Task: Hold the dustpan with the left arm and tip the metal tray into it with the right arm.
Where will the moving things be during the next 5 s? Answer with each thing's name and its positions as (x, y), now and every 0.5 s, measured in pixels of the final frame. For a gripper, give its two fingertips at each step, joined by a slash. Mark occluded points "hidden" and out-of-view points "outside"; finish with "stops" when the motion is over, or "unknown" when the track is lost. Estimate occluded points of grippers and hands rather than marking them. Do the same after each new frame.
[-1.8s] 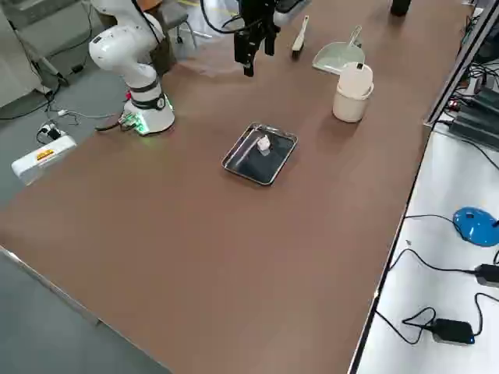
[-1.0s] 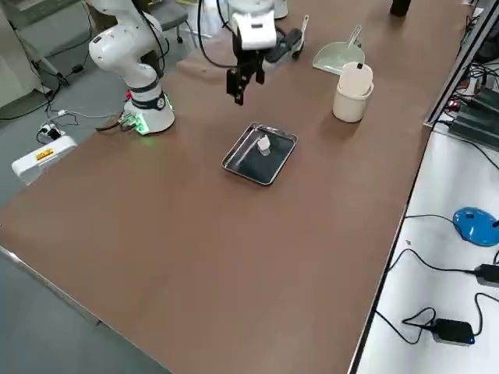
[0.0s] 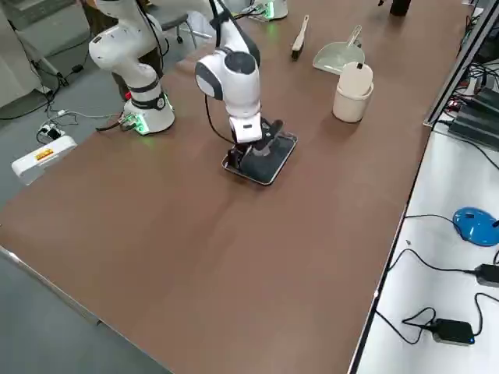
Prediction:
metal tray: (260, 153) (260, 153) (260, 153) (260, 153) (260, 153) (262, 151) (264, 150) (270, 137) (277, 124) (284, 105) (292, 81)
pale green dustpan: (340, 55) (340, 55) (340, 55) (340, 55) (340, 55) (340, 54) (340, 54) (344, 52) (349, 51) (341, 56) (324, 66)
crumpled white paper: hidden hidden (264, 144) (264, 144) (264, 144) (267, 142) (269, 139) (279, 125) (290, 110) hidden hidden
robot's left gripper: (380, 3)/outside (376, 19)/(359, 13) (366, 32)/(350, 27) (362, 40)/(346, 35) (357, 42)/(348, 39) (358, 40)/(355, 39) (359, 41)/(355, 40) (359, 42)/(354, 40) (366, 38)/(360, 37) (355, 36)/(349, 35) (335, 47)/(329, 45)
robot's right gripper: (239, 167)/(254, 149) (240, 183)/(254, 166) (242, 183)/(251, 171) (242, 183)/(251, 173) (245, 182)/(250, 176) (248, 179)/(249, 177) (249, 173)/(250, 172) (257, 153)/(258, 152) (263, 142)/(264, 141) (266, 129)/(266, 127) (277, 96)/(278, 95)

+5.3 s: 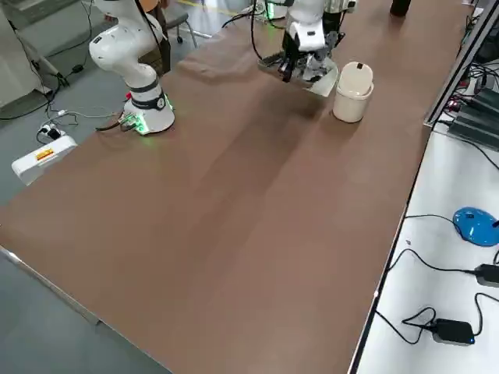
metal tray: (296, 66) (301, 58) (305, 51) (306, 50) (306, 49) (307, 48) (291, 70) (275, 94) (261, 127) (258, 142) (259, 153)
pale green dustpan: (313, 72) (311, 72) (309, 72) (312, 70) (314, 68) (317, 65) (327, 54) (339, 42) (359, 32) (374, 30) (387, 30)
crumpled white paper: hidden hidden hidden hidden hidden (327, 69) (335, 58) (347, 47) (368, 35) (372, 37) (371, 43)
robot's left gripper: (328, 52)/(322, 50) (325, 53)/(318, 51) (325, 53)/(319, 51) (325, 53)/(319, 51) (325, 51)/(319, 50) (335, 43)/(329, 41) (339, 32)/(333, 30) (357, 23)/(351, 20) (373, 10)/(366, 9) (393, 7)/(385, 8) (400, 6)/(392, 8)
robot's right gripper: (285, 80)/(285, 79) (294, 60)/(294, 59) (301, 42)/(301, 42) (310, 35)/(311, 35) (313, 31)/(313, 31) (307, 43)/(307, 42) (286, 66)/(287, 65) (262, 112)/(262, 111) (247, 146)/(248, 145) (249, 171)/(250, 170) (248, 177)/(249, 176)

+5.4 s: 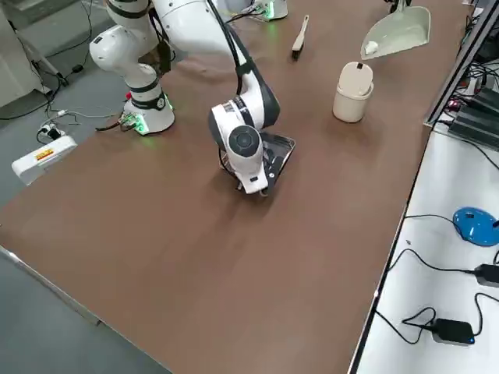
pale green dustpan: (398, 30) (400, 33) (400, 39) (399, 41) (399, 35) (384, 38) (366, 42) (348, 47) (339, 53) stops
robot's left gripper: (407, 3)/(399, 7) outside/(403, 4) (407, 11)/(400, 16) (408, 10)/(401, 15) (408, 4)/(401, 9) outside (370, 22)/(364, 23) (362, 27)/(355, 27) (354, 35)/(348, 34) (355, 36)/(347, 34) (373, 19)/(354, 16)
robot's right gripper: (247, 178)/(248, 177) (244, 182)/(248, 174) (250, 171)/(261, 147) (261, 125)/(273, 102) (268, 85)/(280, 66) (265, 71)/(280, 53) (255, 65)/(272, 48) (252, 62)/(269, 45) (255, 59)/(272, 41) stops

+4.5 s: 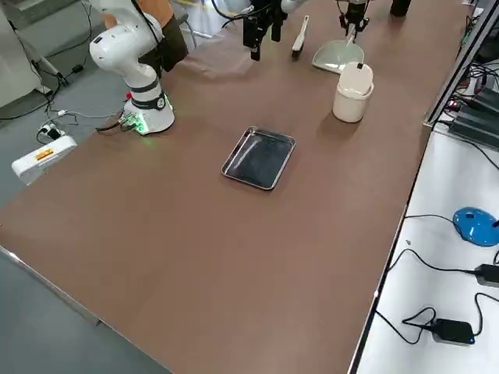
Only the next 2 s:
robot's left gripper: (355, 36)/(347, 34) (373, 19)/(354, 16) outside outside outside

